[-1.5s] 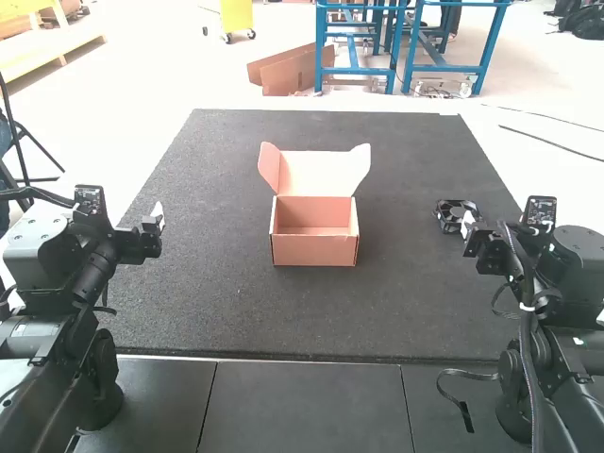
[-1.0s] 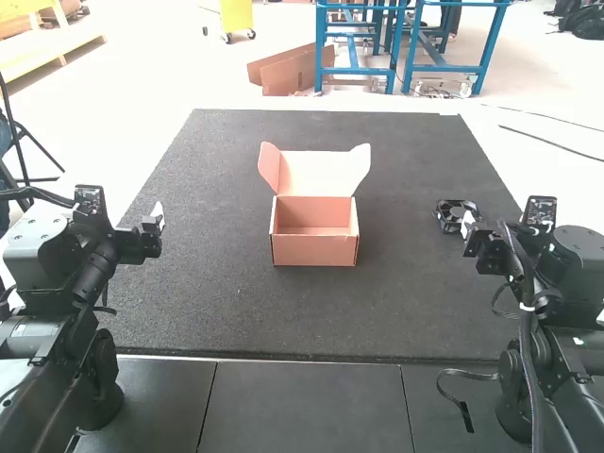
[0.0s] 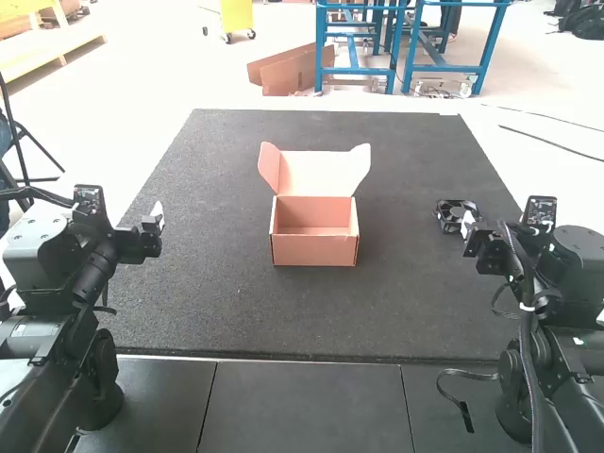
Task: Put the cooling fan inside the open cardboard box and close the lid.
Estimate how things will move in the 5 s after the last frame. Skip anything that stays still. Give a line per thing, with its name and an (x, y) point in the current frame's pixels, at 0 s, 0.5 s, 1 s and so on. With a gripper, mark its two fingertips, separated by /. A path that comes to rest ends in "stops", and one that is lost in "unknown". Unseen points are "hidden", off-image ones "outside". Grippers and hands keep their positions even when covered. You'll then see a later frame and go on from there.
robot's left gripper: (103, 207)/(157, 209) (103, 207)/(157, 208) (103, 207)/(157, 208) (92, 186)/(148, 185) (77, 159)/(137, 158) (71, 131)/(132, 129) (88, 148)/(145, 145) (101, 159)/(155, 159) (113, 158)/(166, 160) (116, 155)/(168, 157) (119, 149)/(170, 151)
robot's right gripper: (469, 219)/(522, 219) (469, 218)/(522, 219) (469, 219)/(521, 219) (484, 191)/(539, 195) (498, 159)/(557, 165) (510, 127)/(570, 136) (503, 118)/(560, 127) (498, 167)/(549, 167) (492, 186)/(536, 184) (480, 196)/(520, 198) (476, 203)/(515, 206)

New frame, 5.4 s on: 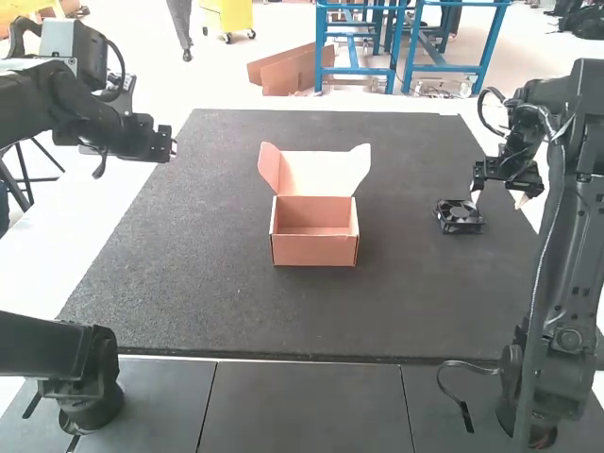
black cooling fan: (460, 217) (460, 217) (460, 217) (461, 217) (466, 217) (463, 203) (450, 165) (419, 140) (333, 158) (315, 189) (317, 210)
robot's left gripper: (120, 149)/(171, 151) (120, 149)/(171, 151) (120, 148)/(171, 150) (120, 148)/(171, 150) (120, 148)/(171, 150) (120, 145)/(171, 147) (127, 150)/(177, 152) (134, 155)/(182, 158) (149, 161)/(196, 166) (142, 162)/(190, 165) (133, 162)/(183, 164)
robot's right gripper: (476, 199)/(515, 202) (476, 212)/(515, 215) (477, 207)/(515, 210) (474, 216)/(512, 220) (490, 216)/(491, 216) (484, 212)/(484, 212) (497, 152)/(497, 152) (451, 142)/(451, 142) (362, 159)/(362, 159) (339, 187)/(339, 187) (338, 205)/(338, 205)

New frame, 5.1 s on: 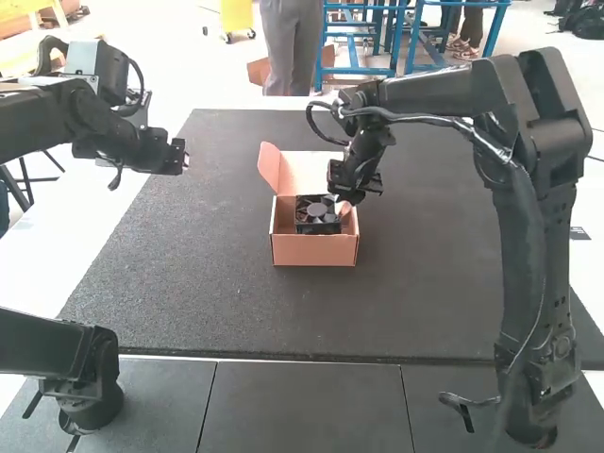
black cooling fan: (318, 215) (325, 235) stops
robot's left gripper: (133, 162)/(183, 164) (134, 157)/(184, 158) (159, 167)/(204, 168) (179, 156)/(221, 156) (202, 155)/(241, 156) (217, 146)/(254, 146) (228, 153)/(265, 153) (227, 154)/(265, 154) (228, 148)/(265, 147) (228, 144)/(266, 144) (235, 153)/(273, 154)
robot's right gripper: (339, 210)/(339, 210) (319, 201)/(347, 206) (352, 137)/(386, 145) (363, 151)/(398, 149) (358, 139)/(392, 138) (353, 141)/(386, 141) (358, 143)/(384, 144) (362, 145)/(374, 147) (365, 147)/(367, 147) (366, 147)/(366, 147) (361, 150)/(361, 150)

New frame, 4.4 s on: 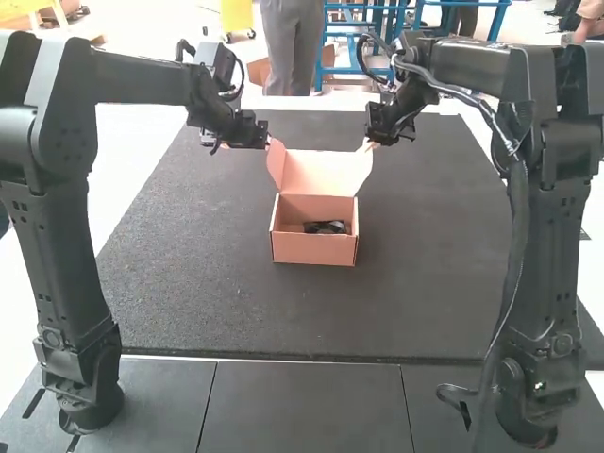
cardboard box with hinged lid: (316, 204) (316, 203) (316, 202) (315, 201) (315, 202) (314, 203) (313, 207) (313, 213) (313, 217) stops
robot's left gripper: (227, 146)/(265, 145) (236, 151)/(274, 152) (236, 158)/(274, 159) (238, 149)/(277, 151) (236, 159)/(276, 161) (233, 168)/(273, 171) (231, 176)/(271, 179) (228, 183)/(269, 187) (221, 182)/(263, 186) (220, 139)/(263, 141) (259, 143)/(300, 149)
robot's right gripper: (366, 147)/(366, 147) (362, 149)/(362, 149) (354, 155)/(354, 155) (354, 162)/(354, 162) (352, 171)/(352, 171) (353, 182)/(353, 182) (348, 193)/(348, 193) (353, 210)/(353, 210) (353, 224)/(353, 224) (337, 209)/(374, 207) (398, 140)/(442, 140)

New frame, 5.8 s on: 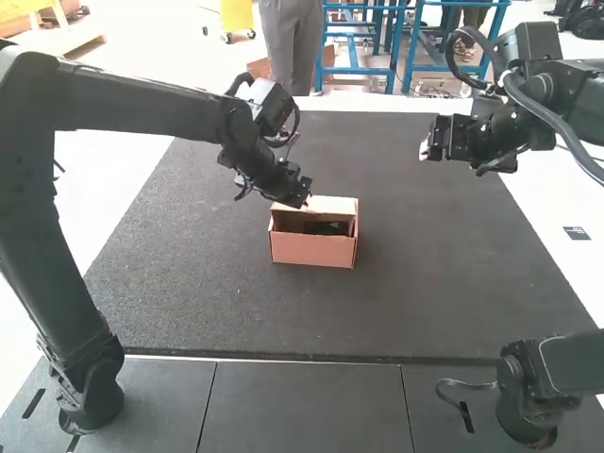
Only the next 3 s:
robot's left gripper: (266, 191)/(305, 203) (272, 213)/(309, 230) (260, 155)/(301, 169) (211, 81)/(259, 84) (185, 137)/(232, 144) (179, 171)/(226, 184) (175, 202)/(221, 219)
robot's right gripper: (424, 156)/(470, 160) (422, 161)/(467, 167) (420, 149)/(464, 156) (433, 102)/(480, 104) (463, 141)/(510, 144) (464, 181)/(511, 185) (460, 208)/(508, 209)

